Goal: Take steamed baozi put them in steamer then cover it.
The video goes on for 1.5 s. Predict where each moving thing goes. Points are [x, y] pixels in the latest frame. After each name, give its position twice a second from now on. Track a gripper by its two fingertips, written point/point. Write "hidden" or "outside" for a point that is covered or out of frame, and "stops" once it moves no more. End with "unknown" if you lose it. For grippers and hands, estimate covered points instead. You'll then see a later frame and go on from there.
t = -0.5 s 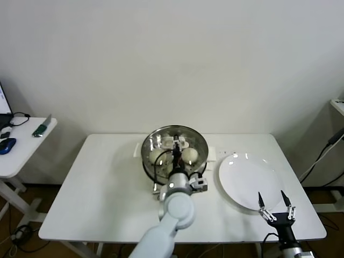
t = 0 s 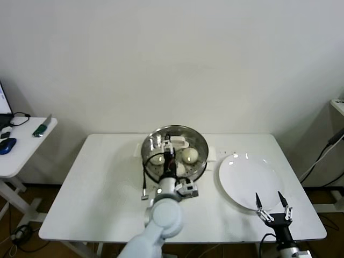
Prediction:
robot's left gripper: [168, 132]/[173, 147] [143, 128]/[157, 143] [94, 145]/[118, 151] [82, 178]/[105, 178]

